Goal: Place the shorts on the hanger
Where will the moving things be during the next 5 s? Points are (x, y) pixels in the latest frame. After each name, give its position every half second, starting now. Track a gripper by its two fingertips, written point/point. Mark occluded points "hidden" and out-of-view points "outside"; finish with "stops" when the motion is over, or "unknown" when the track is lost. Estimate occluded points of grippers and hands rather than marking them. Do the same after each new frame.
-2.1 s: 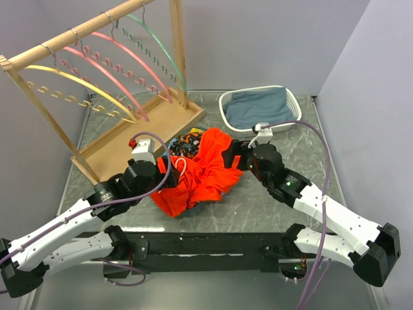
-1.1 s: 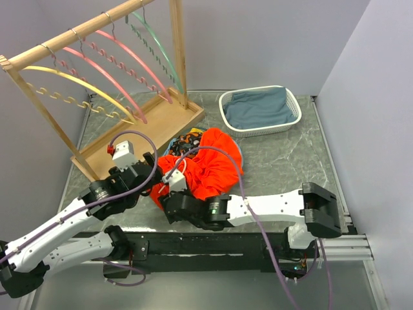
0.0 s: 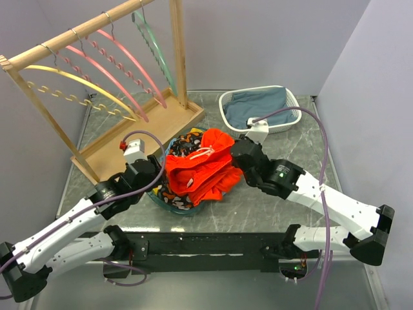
orange shorts: (205, 169) (205, 169) (205, 169) (206, 168) (208, 159) (223, 118) (216, 150) (212, 169) stops
robot's left gripper: (153, 174)/(164, 171) (163, 175)/(174, 174) (167, 180)/(180, 180) (169, 184)/(181, 184) (164, 145)/(164, 145) (149, 80)/(149, 80) (170, 121)/(170, 121) (177, 163)/(186, 164) (175, 102)/(192, 101) (161, 57)/(174, 51) (156, 49)/(167, 43)
robot's right gripper: (237, 149)/(237, 149) (238, 150)/(238, 150) (238, 149)/(238, 149) (239, 148)/(239, 148) (243, 125)/(243, 125) (288, 65)/(288, 65) (258, 110)/(258, 110) (239, 150)/(239, 150) (237, 150)/(237, 150) stops

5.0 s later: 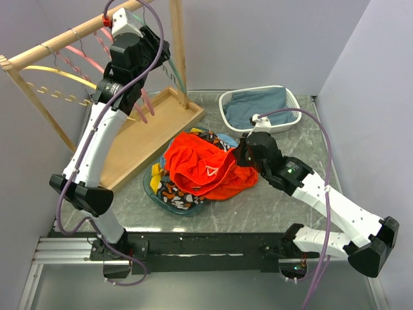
green hanger: (156, 50) (158, 49) (161, 45) (163, 55) (181, 73) (189, 134) (177, 184) (176, 199) (178, 199) (176, 187) (185, 177)
robot's left gripper: (156, 50)/(167, 44) (163, 46)/(170, 41) (169, 39)/(170, 39) (178, 57)/(178, 57) (194, 76)/(194, 76) (188, 149)/(188, 150) (168, 210)/(168, 210) (167, 219)/(167, 220) (172, 218)/(172, 218) (172, 210)/(172, 211) (184, 197)/(184, 198)
robot's right gripper: (235, 151)/(235, 151) (235, 151)/(235, 151) (236, 151)/(236, 151) (237, 150)/(237, 150) (240, 149)/(240, 149) (245, 150)/(245, 150) (243, 139)/(243, 139) (234, 131)/(234, 131) (220, 140)/(220, 140) (198, 131)/(198, 131) (196, 147)/(203, 141)

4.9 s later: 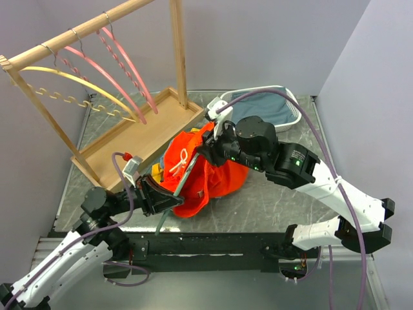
orange shorts: (203, 169) (205, 167) (207, 168) (208, 169) (208, 170) (208, 168) (207, 167) (208, 158) (212, 151) (215, 148) (218, 142)
green hanger: (185, 177) (188, 174) (198, 175) (211, 177) (218, 178) (218, 174) (218, 173) (222, 161) (223, 149) (225, 139) (227, 130)
robot's left gripper: (183, 198)/(183, 198) (187, 193)/(187, 194) (198, 194)/(198, 194) (213, 198)/(213, 198) (201, 181)/(208, 185) (181, 201)/(191, 202) (179, 207)/(191, 209) (182, 202)/(182, 202) (182, 201)/(182, 201) (193, 184)/(193, 184) (216, 133)/(217, 134)
robot's right gripper: (196, 148)/(200, 143) (214, 128)/(227, 128) (223, 131)/(236, 139) (227, 145)/(228, 146) (231, 146)/(233, 147) (233, 143)/(235, 144) (234, 142)/(235, 143) (240, 130)/(241, 131) (248, 113)/(249, 115) (246, 104)/(247, 106) (256, 96)/(257, 98)

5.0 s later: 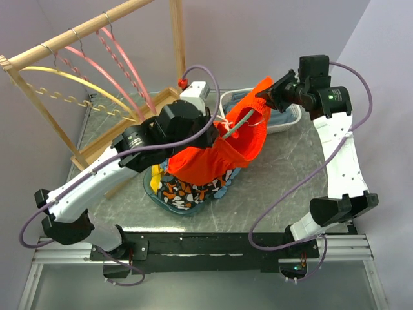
orange shorts: (218, 142) (212, 163) (213, 161) (213, 161) (213, 161) (214, 160) (213, 161) (214, 161) (217, 153) (221, 133) (205, 123)
green hanger: (227, 129) (223, 152) (219, 156) (219, 156) (219, 156) (220, 155) (219, 157) (219, 156) (217, 144) (211, 113) (201, 91)
robot's left gripper: (216, 132)/(218, 133) (215, 151)/(224, 154) (187, 165)/(205, 173) (188, 173)/(206, 184) (203, 166)/(213, 174) (211, 167)/(214, 169) (206, 166)/(217, 174) (214, 171)/(216, 173) (211, 162)/(214, 164) (203, 128)/(207, 129) (184, 93)/(188, 92)
robot's right gripper: (256, 96)/(257, 99) (244, 125)/(246, 127) (242, 126)/(243, 128) (241, 127)/(242, 129) (240, 128)/(241, 130) (240, 125)/(241, 127) (238, 127)/(239, 129) (237, 127)/(238, 129) (237, 101)/(246, 112) (262, 75)/(276, 89) (264, 91)/(278, 104)

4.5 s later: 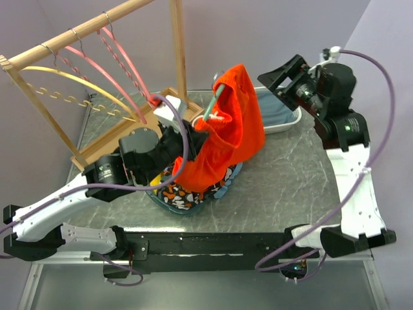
orange shorts: (223, 134) (207, 123) (191, 113) (189, 100) (172, 87) (173, 84) (165, 78) (167, 77) (167, 77) (170, 77) (172, 79)
green hanger: (212, 114) (202, 92) (192, 70) (183, 52) (169, 42) (169, 38) (157, 34) (161, 34) (162, 35) (165, 35) (167, 34)
robot's left gripper: (204, 130)/(207, 132) (184, 94)/(188, 94) (200, 84)/(204, 83) (198, 64)/(202, 61) (184, 46)/(188, 43) (180, 39)/(183, 37) (170, 34)/(173, 31) (174, 36)/(177, 34) (174, 37)/(177, 35) (174, 39)/(182, 32) (170, 47)/(191, 33)
robot's right gripper: (260, 77)/(274, 90) (266, 88)/(280, 102) (247, 113)/(262, 123) (237, 125)/(253, 134) (237, 129)/(254, 137) (238, 130)/(255, 137) (237, 130)/(255, 138) (236, 133)/(254, 140) (236, 136)/(254, 142) (234, 136)/(252, 142) (226, 134)/(245, 139)

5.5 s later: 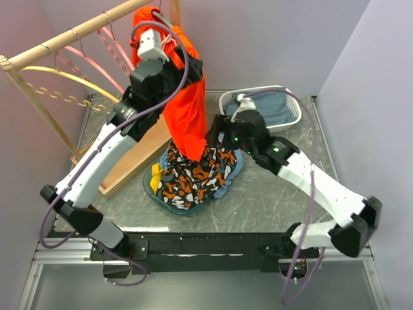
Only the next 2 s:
orange shorts: (173, 79) (170, 74) (165, 72) stops
robot's left gripper: (177, 71)/(201, 62) (182, 120)/(205, 119) (173, 141)/(196, 143) (177, 151)/(199, 153) (176, 172)/(198, 173)
robot's right gripper: (206, 136)/(226, 137) (186, 115)/(204, 116) (199, 99)/(216, 103) (208, 118)/(226, 121) (215, 148)/(232, 151)

